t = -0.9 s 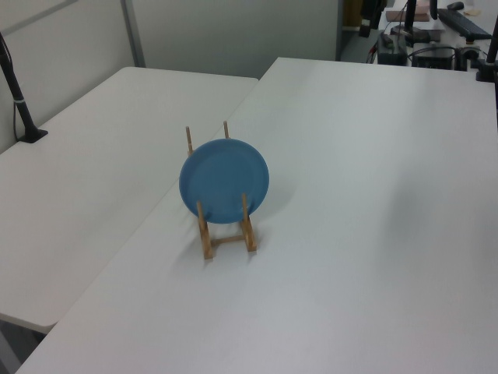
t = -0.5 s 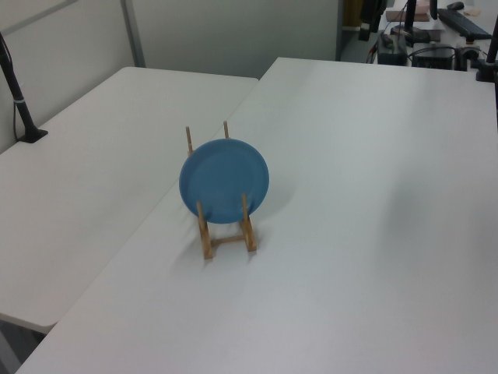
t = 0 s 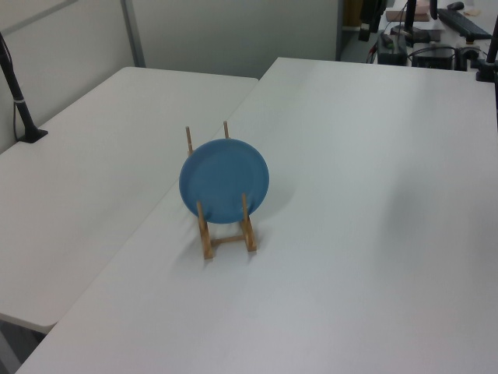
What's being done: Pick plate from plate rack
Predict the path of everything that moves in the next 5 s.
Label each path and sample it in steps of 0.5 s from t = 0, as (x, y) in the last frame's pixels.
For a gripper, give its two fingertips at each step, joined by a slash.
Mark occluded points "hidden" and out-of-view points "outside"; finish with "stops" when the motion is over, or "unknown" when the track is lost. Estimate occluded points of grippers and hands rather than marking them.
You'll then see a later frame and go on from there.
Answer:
blue plate: (224, 181) (224, 181) (224, 181) (224, 181) (224, 181) (224, 181) (222, 179) (215, 164) (230, 123) (288, 94) (347, 101)
gripper: (372, 32)/(363, 40) (371, 31)/(366, 41) (337, 33)/(335, 48) (294, 60)/(287, 78) (266, 103)/(252, 125) (253, 131)/(239, 152) (245, 143)/(242, 148) (243, 139)/(242, 141) (248, 90)/(247, 91) (305, 65)/(304, 66) (357, 65)/(357, 66)

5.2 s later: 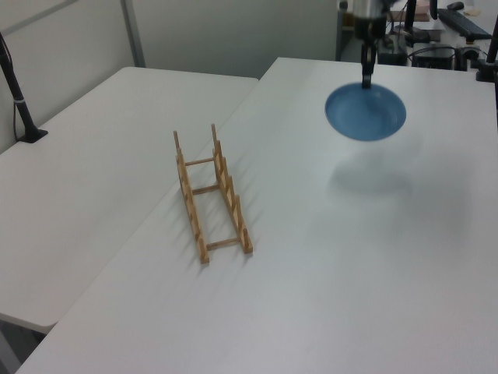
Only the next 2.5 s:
blue plate: (365, 111) (365, 144) (365, 153) stops
gripper: (365, 85)/(365, 86) (366, 122)/(366, 123) (368, 127)/(367, 131) (364, 72)/(353, 84) (385, 44)/(365, 55) (388, 37)/(372, 49)

